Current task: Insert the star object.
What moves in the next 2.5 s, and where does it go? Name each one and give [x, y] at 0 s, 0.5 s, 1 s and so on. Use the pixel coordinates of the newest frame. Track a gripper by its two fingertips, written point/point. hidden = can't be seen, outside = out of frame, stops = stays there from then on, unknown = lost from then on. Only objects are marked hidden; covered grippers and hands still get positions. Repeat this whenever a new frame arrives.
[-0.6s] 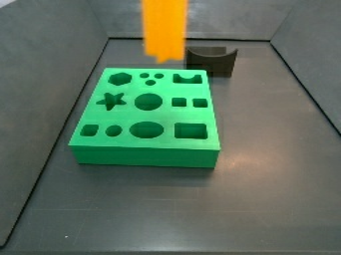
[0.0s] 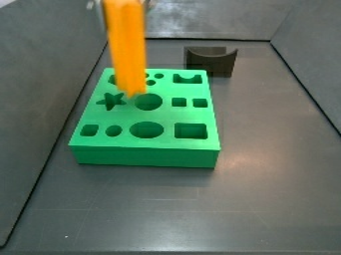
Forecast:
orange star-shaped peg: [127, 47] [115, 56] [98, 60] stops
robot gripper: [105, 31]/[145, 28] [93, 40]/[131, 37] [74, 44]/[113, 40] [75, 46]/[114, 42] stops

